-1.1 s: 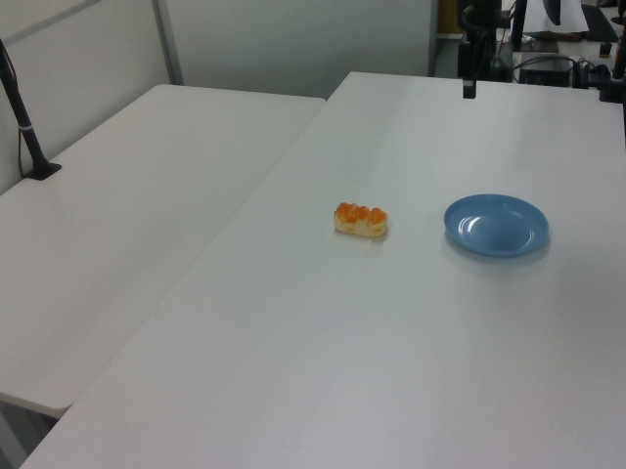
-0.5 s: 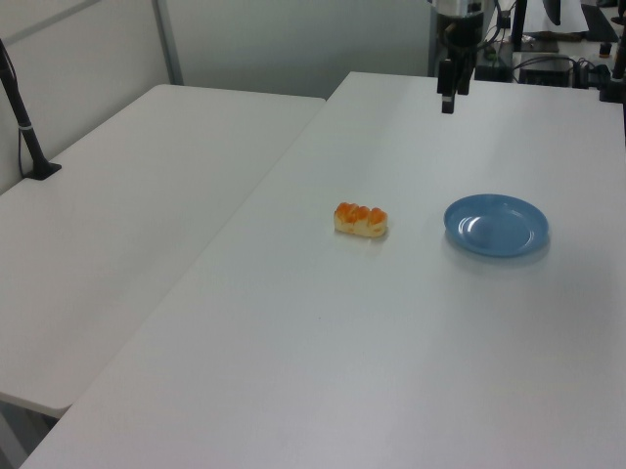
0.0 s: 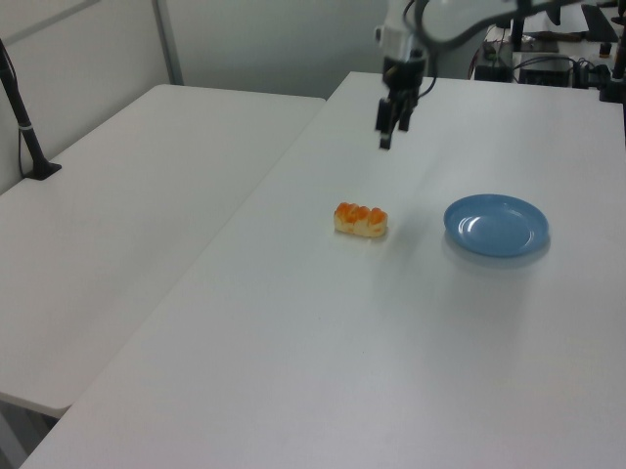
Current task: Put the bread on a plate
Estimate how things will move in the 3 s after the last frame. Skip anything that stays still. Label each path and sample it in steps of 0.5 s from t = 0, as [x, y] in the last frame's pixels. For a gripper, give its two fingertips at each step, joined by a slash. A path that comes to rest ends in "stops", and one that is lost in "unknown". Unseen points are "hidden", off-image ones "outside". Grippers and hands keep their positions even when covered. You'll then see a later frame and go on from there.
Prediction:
orange-topped bread roll: [360, 220] [360, 220] [361, 210] [386, 175] [451, 156] [480, 201] [486, 226]
gripper: [400, 136]/[383, 153] [369, 198]/[353, 219] [365, 216]/[358, 227] [385, 166]/[383, 171] [459, 160]/[457, 165] [483, 202]/[481, 208] [485, 195]/[480, 220]

